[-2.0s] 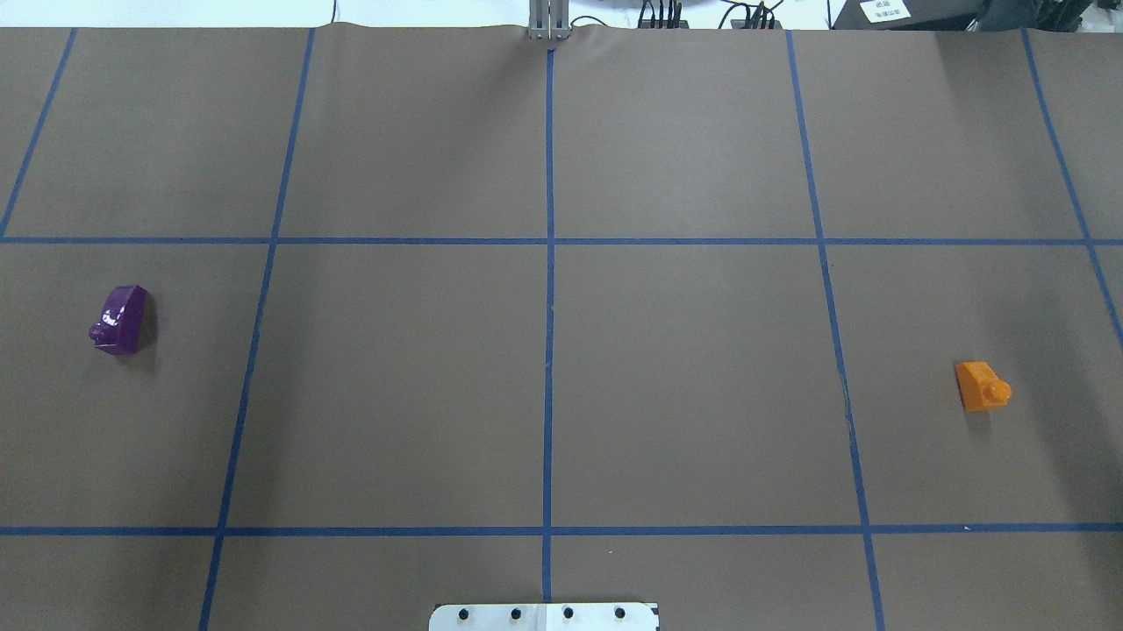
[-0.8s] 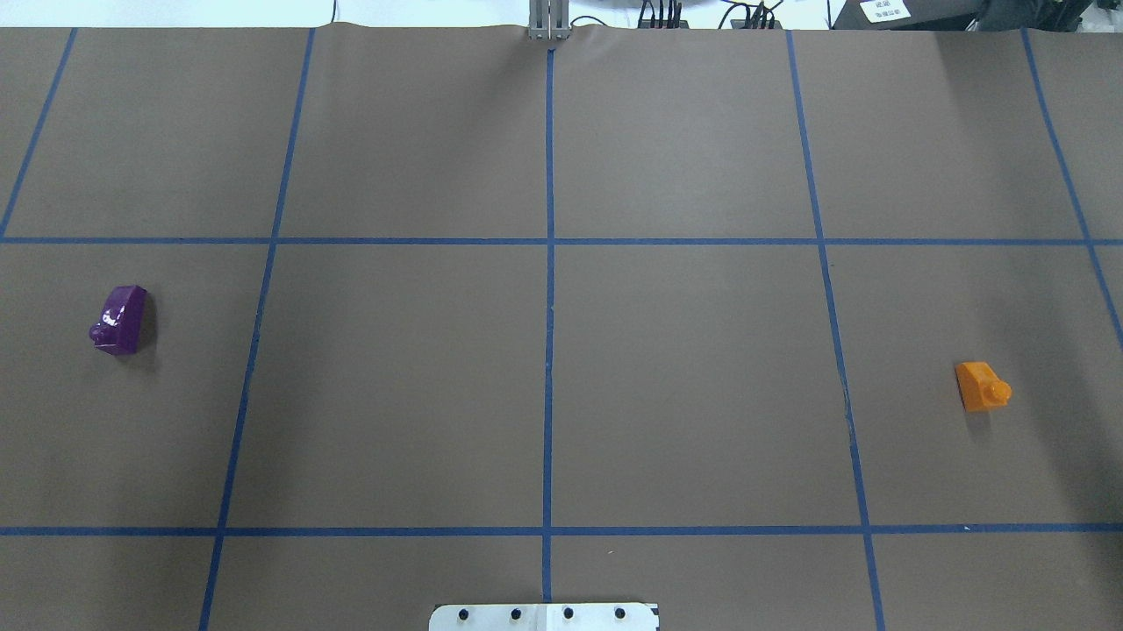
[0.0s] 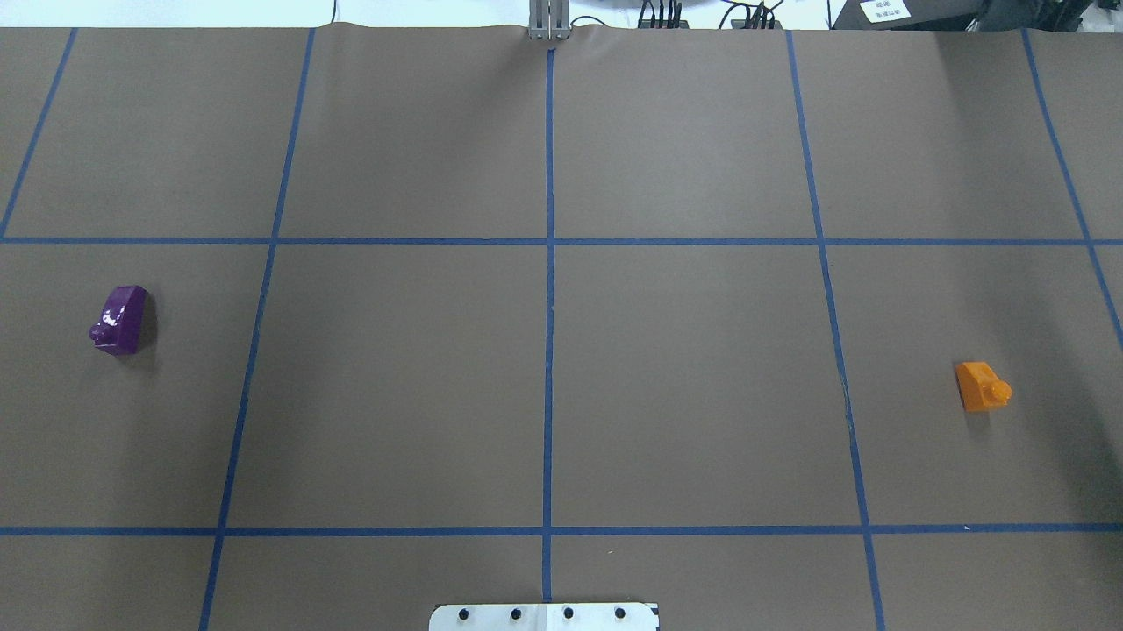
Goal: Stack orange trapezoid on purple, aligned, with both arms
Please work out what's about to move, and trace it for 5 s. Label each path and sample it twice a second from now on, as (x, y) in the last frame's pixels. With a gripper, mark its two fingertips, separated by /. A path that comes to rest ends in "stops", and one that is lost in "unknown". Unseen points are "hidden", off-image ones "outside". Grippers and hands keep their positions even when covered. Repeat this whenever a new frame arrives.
purple block: (119, 319) (119, 319) (119, 319) (120, 319) (123, 318) (147, 305) (263, 294) (415, 285) (500, 313) (523, 324) (540, 334)
robot's left gripper: outside outside/(9, 247) (53, 297)/(120, 300) (86, 321)/(148, 326) (112, 327)/(142, 330) (133, 317)/(156, 320) (238, 283)/(261, 285) (408, 291)/(432, 291) (495, 320)/(520, 320) (529, 342)/(553, 343) (538, 344)/(562, 344)
robot's right gripper: outside (1022, 230)/(1070, 200) (1009, 234)/(1055, 205) stops

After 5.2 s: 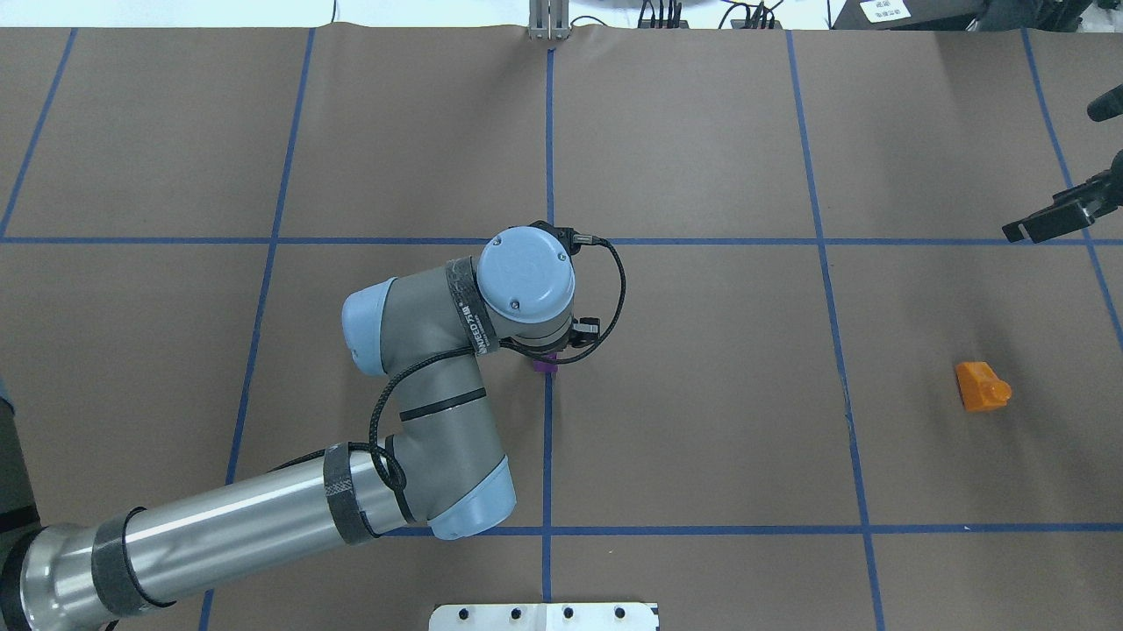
orange trapezoid block: (983, 386) (983, 386) (983, 386) (983, 386) (983, 386) (983, 386) (983, 386) (978, 383) (964, 372) (949, 362) (869, 333)
robot's left gripper: (539, 345)/(563, 346) (539, 347)/(563, 348) (535, 349)/(565, 350) (517, 335)/(581, 338) (366, 299)/(438, 317) (139, 230)/(206, 263) (38, 196)/(104, 234) (35, 195)/(101, 233) (33, 196)/(100, 234) (26, 203)/(93, 240) outside/(66, 265)
robot's right gripper: (1006, 235)/(1053, 206) (1006, 235)/(1053, 206) (1007, 235)/(1054, 206) (1006, 236)/(1054, 209) (1001, 265)/(1053, 251) (1018, 316)/(1075, 313) (990, 348)/(1051, 346) (966, 383)/(1022, 377) (968, 404)/(990, 399) (962, 395)/(983, 391) (864, 341)/(885, 337)

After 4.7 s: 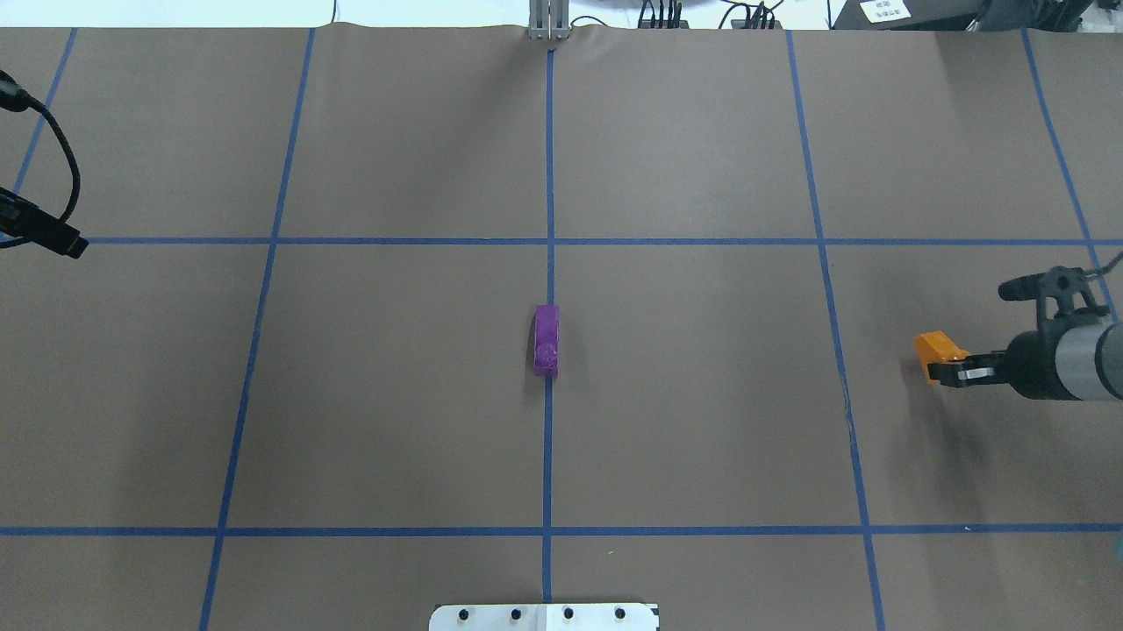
orange trapezoid block: (942, 358) (802, 310) (676, 287) (581, 311) (546, 331) hidden hidden hidden hidden hidden hidden
robot's left gripper: (14, 215)/(82, 250) outside/(45, 273) outside outside stops
robot's right gripper: (930, 373)/(951, 369) (799, 309)/(823, 306) (647, 297)/(674, 297) (547, 324)/(574, 325) (528, 345)/(554, 345) (536, 349)/(562, 349) stops

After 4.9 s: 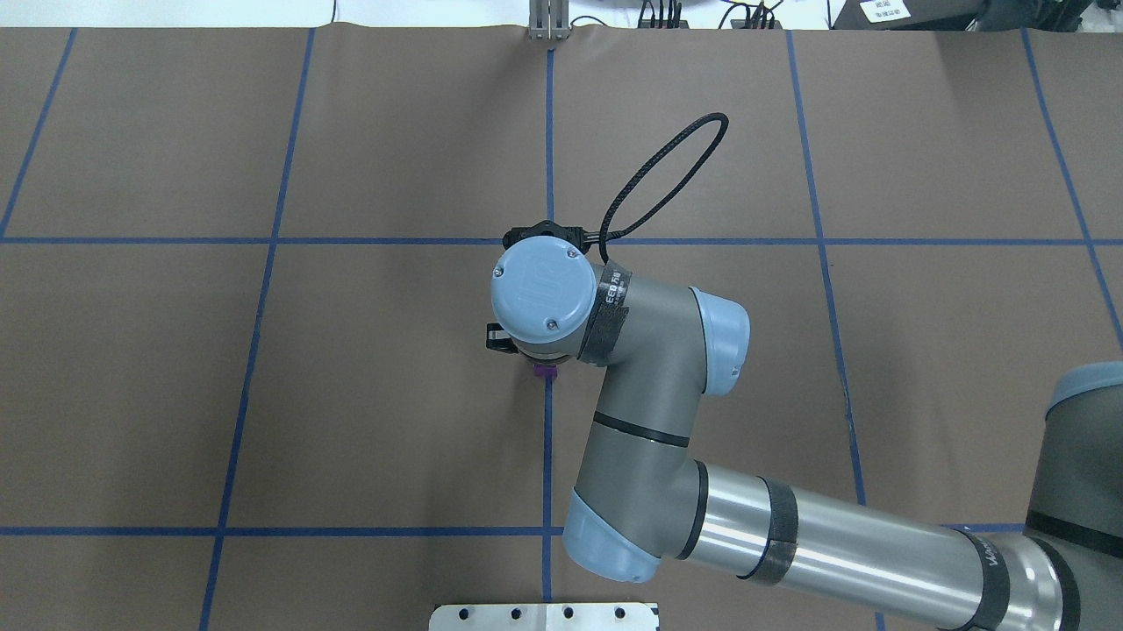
robot's right gripper: (537, 350)/(562, 349) (537, 353)/(562, 352) (527, 349)/(553, 349) (526, 345)/(552, 344) (532, 346)/(557, 345) (534, 348)/(558, 347) (531, 347)/(555, 346) (525, 346)/(550, 345) (518, 333)/(543, 333) (527, 306)/(552, 311) (529, 312)/(553, 319)

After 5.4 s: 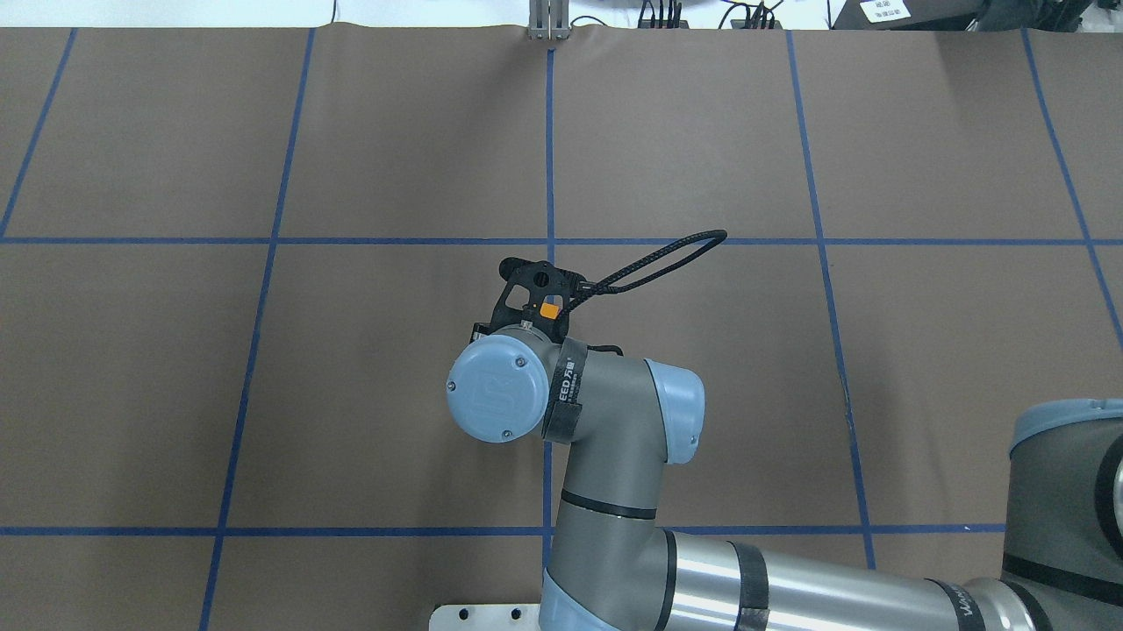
robot's right gripper: (526, 337)/(550, 343) (529, 340)/(552, 346) (530, 346)/(553, 352) (530, 353)/(553, 359) (530, 357)/(553, 362) (528, 358)/(558, 365) (504, 355)/(569, 368) (523, 325)/(600, 336) (670, 215)/(754, 216) (910, 179)/(989, 162) (1121, 226)/outside

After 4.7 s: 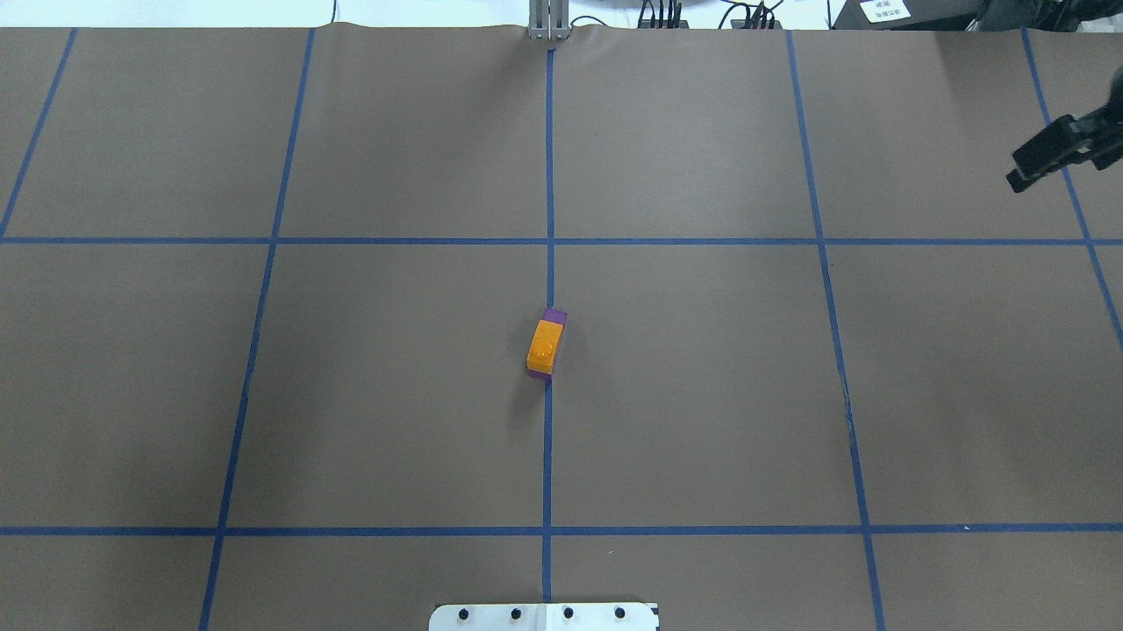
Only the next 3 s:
robot's right gripper: (1023, 190)/(1099, 169) outside outside stops

